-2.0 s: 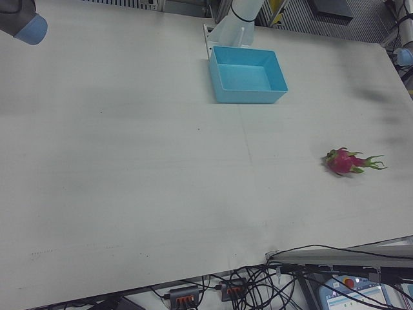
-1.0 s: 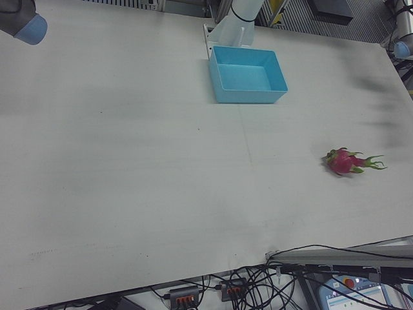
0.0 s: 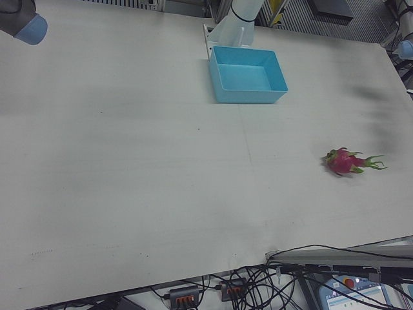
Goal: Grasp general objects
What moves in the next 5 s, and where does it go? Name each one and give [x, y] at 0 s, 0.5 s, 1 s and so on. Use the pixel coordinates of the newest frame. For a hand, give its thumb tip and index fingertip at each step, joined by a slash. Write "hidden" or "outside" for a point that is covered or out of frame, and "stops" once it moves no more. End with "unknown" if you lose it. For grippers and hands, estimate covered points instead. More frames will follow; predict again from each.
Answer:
five-fingered robot hand: [407, 91]/[412, 115] [399, 103]/[412, 125] [391, 113]/[405, 130] [384, 120]/[393, 131] [371, 119]/[377, 133] [353, 109]/[358, 139] [339, 118]/[344, 151] [335, 132]/[342, 163] [339, 143]/[346, 170] [343, 146]/[344, 171] [346, 149]/[342, 173]

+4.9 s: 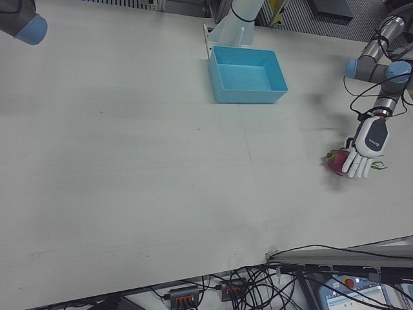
pink dragon fruit: [350, 161] [350, 163] [349, 163] [347, 163] [348, 166] [356, 173] [357, 173] [357, 173] [356, 172] [355, 170] [353, 168]
five-fingered robot hand: [347, 148]/[343, 172] [343, 152]/[339, 176] [339, 150]/[338, 179] [333, 144]/[339, 181] [332, 143]/[339, 181] [341, 152]/[340, 179] [358, 159]/[357, 184] [359, 162]/[355, 188] [360, 164]/[352, 188] [355, 163]/[347, 183] [351, 162]/[342, 179]

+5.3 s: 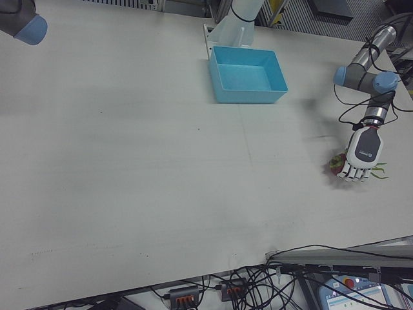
pink dragon fruit: [352, 167] [354, 161] [356, 150] [357, 131] [357, 110] [355, 90] [334, 76] [317, 57] [298, 44] [281, 37] [281, 34]
five-fingered robot hand: [348, 162]/[339, 176] [348, 152]/[341, 170] [351, 137]/[344, 158] [356, 118]/[347, 137] [362, 97]/[349, 113] [365, 78]/[348, 91] [345, 66]/[324, 76] [329, 49]/[307, 54] [311, 37]/[288, 39] [295, 33]/[272, 32] [296, 32]/[273, 28]

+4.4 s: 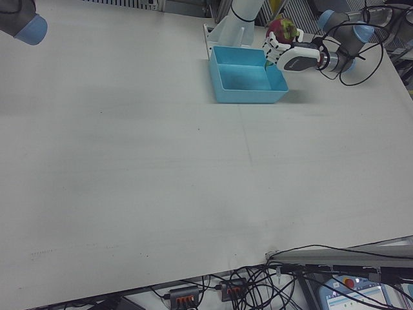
pink dragon fruit: [281, 38] [281, 35] [281, 32] [282, 29] [283, 26] [285, 24] [288, 23] [289, 22] [288, 23] [285, 25] [289, 26]
five-fingered robot hand: [295, 33]/[272, 34] [296, 32]/[272, 29] [297, 31]/[273, 25] [299, 28]/[276, 21] [302, 26]/[278, 17] [304, 23]/[281, 14] [306, 20]/[279, 18] [309, 19]/[279, 17] [308, 21]/[280, 15] [304, 25]/[282, 12] [309, 24]/[285, 15]

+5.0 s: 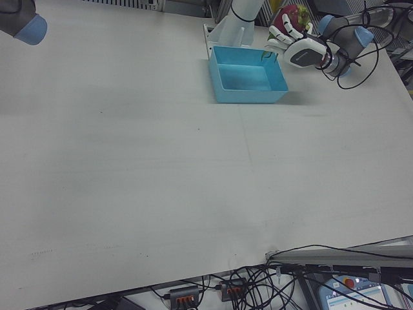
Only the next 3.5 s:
pink dragon fruit: [288, 26] [297, 27] [305, 28] [300, 36] [291, 46] [283, 56] [271, 64] [260, 72]
five-fingered robot hand: [309, 24]/[285, 15] [317, 25]/[292, 19] [325, 26]/[298, 23] [320, 30]/[294, 30] [310, 37]/[285, 39] [302, 40]/[279, 46] [310, 26]/[282, 45] [318, 14]/[286, 45]

